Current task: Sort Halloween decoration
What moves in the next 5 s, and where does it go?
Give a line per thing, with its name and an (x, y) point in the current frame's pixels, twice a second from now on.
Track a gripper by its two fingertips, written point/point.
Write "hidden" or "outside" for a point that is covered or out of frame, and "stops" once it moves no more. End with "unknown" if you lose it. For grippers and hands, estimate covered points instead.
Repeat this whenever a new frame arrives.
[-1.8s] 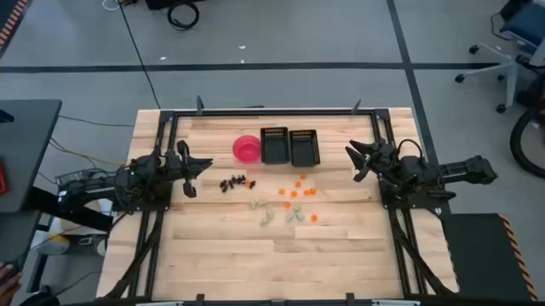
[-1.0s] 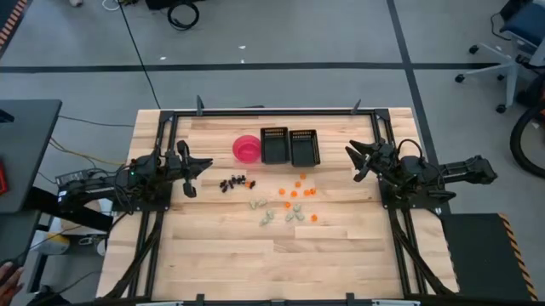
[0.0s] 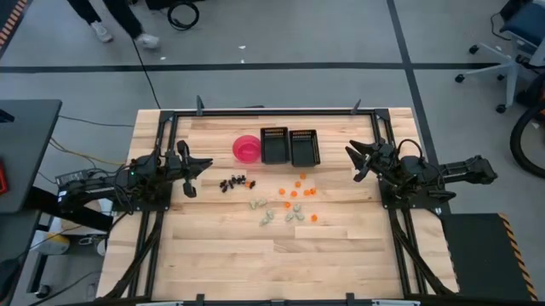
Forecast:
robot's left gripper: (212, 163)/(212, 163) (212, 163)/(212, 163) (210, 160)/(210, 161) (209, 159)/(209, 160) (203, 145)/(203, 146) (218, 143)/(219, 146) (227, 145)/(230, 151) (233, 145)/(235, 151) (234, 140)/(238, 150) stops
robot's right gripper: (346, 147)/(350, 141) (346, 147)/(350, 141) (347, 145)/(351, 140) (349, 143)/(353, 137) (329, 158)/(332, 150) (314, 175)/(316, 166) (310, 190)/(312, 178) (306, 195)/(307, 182) (309, 196)/(310, 184) stops

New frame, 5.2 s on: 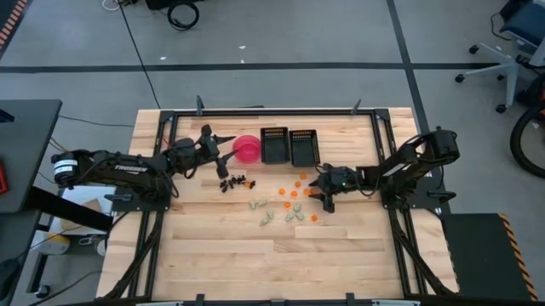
robot's right gripper: (310, 197)/(310, 187) (310, 198)/(309, 188) (313, 197)/(313, 189) (313, 195)/(313, 190) (310, 196)/(310, 187) (309, 192)/(310, 187) (305, 191)/(305, 185) (299, 171)/(301, 166) (298, 155)/(301, 150) stops

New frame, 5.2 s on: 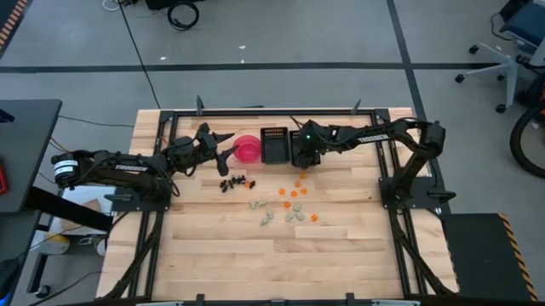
small orange pumpkin: (282, 191) (282, 191) (282, 191) (282, 191) (282, 191) (282, 191) (283, 191) (284, 190) (288, 181) hidden hidden
small orange pumpkin: (297, 184) (297, 184) hidden hidden hidden hidden hidden hidden hidden (354, 182) (354, 182)
robot's right gripper: (298, 154)/(303, 147) (285, 164)/(287, 156) (277, 186)/(278, 176) (274, 193)/(276, 182) (279, 194)/(280, 183) (279, 194)/(281, 183) (279, 197)/(280, 187) (281, 196)/(281, 190) (283, 186)/(284, 180) (297, 155)/(300, 151) (301, 156)/(303, 152)

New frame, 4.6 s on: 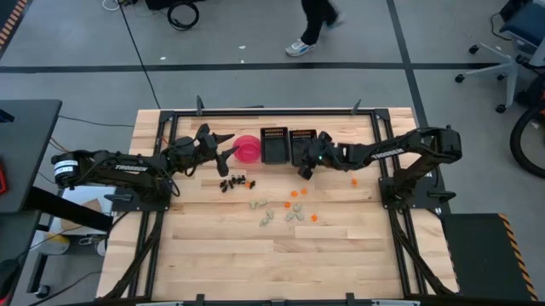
robot's right gripper: (299, 154)/(301, 150) (301, 157)/(304, 153) (301, 154)/(305, 147) (327, 163)/(333, 155) (341, 181)/(349, 174) (350, 186)/(357, 180) (350, 188)/(356, 183) (346, 184)/(350, 180) (330, 172)/(333, 168) (328, 170)/(332, 165) (321, 173)/(328, 164)

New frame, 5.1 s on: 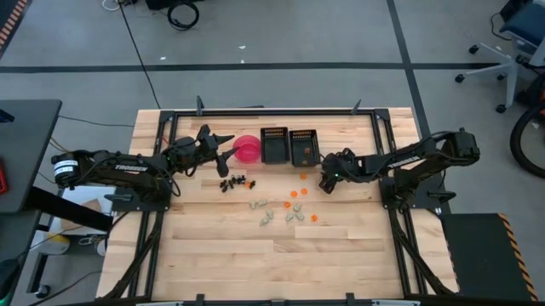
small orange pumpkin: hidden (324, 167) (324, 166) (323, 168) (321, 170) (297, 179) (300, 167) (304, 157) stops
robot's right gripper: (321, 173)/(328, 163) (321, 170)/(327, 162) (320, 171)/(326, 163) (319, 171)/(323, 165) (317, 175)/(319, 171) (299, 186)/(300, 181) (294, 167)/(296, 162) (299, 157)/(303, 153) (298, 159)/(304, 151) (294, 182)/(296, 172) (296, 195)/(298, 186)

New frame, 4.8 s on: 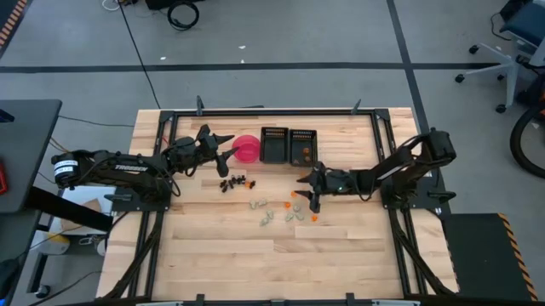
small orange pumpkin: (304, 191) (304, 191) (304, 191) (304, 191) (304, 191) (305, 185) (306, 173) (307, 160) (308, 155) stops
robot's right gripper: (295, 191)/(297, 181) (299, 194)/(301, 185) (301, 193)/(304, 183) (300, 196)/(302, 187) (302, 193)/(304, 188) (299, 187)/(301, 181) (305, 160)/(308, 156) (303, 158)/(307, 152) (294, 173)/(297, 164) (298, 185)/(301, 176) (304, 184)/(309, 176)

